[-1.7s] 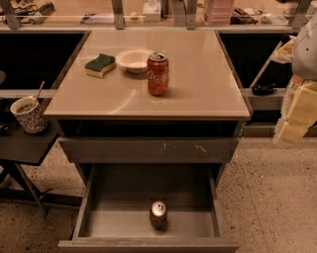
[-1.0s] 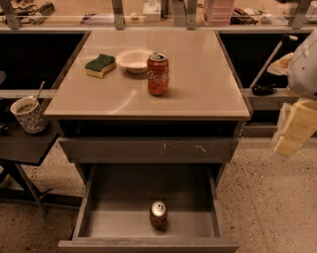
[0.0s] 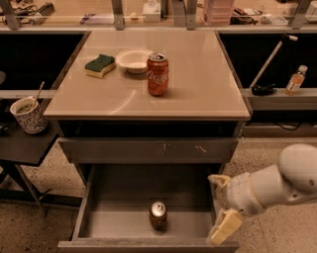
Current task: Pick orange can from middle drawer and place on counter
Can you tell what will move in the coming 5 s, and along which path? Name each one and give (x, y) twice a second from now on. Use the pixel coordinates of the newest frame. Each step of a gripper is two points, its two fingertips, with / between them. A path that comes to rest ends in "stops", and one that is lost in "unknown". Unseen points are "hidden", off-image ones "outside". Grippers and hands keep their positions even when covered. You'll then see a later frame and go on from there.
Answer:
robot gripper: (211, 242)/(209, 177) (201, 250)/(198, 195) (192, 251)/(196, 205) (183, 251)/(202, 206) (180, 243)/(208, 198) (167, 231)/(196, 189) (163, 228)/(192, 187) (156, 225)/(184, 186) (148, 222)/(176, 186) (146, 223)/(175, 188) (145, 225)/(173, 191)

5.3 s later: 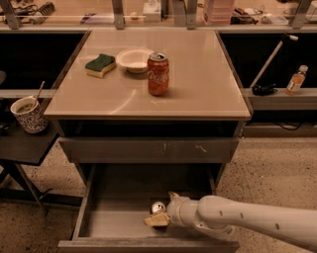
orange can: (158, 215) (160, 214) (173, 204) (193, 189) (238, 169) (249, 156) (282, 116) (303, 53) (300, 2) (299, 1) (288, 1)
robot gripper: (145, 222)/(169, 193) (148, 216)/(162, 198) (162, 204)/(173, 190) (182, 189)/(193, 176) (226, 168)/(237, 155) (236, 153)/(247, 140) (265, 111)/(279, 99) (284, 52)/(300, 41) (284, 0)/(300, 0) (282, 0)/(298, 0) (270, 0)/(286, 0)

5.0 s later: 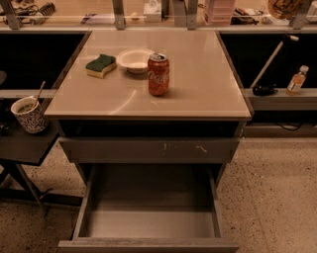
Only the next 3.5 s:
orange can: (288, 1) (263, 8) (248, 26) (239, 41) (235, 46) (225, 51) (199, 64) (197, 65)
robot gripper: (270, 0)/(286, 0) (244, 5)/(259, 2) (229, 21)/(241, 9) (221, 37)/(233, 24) (217, 42)/(230, 29) (208, 46)/(220, 33) (184, 57)/(195, 47) (183, 58)/(194, 49)

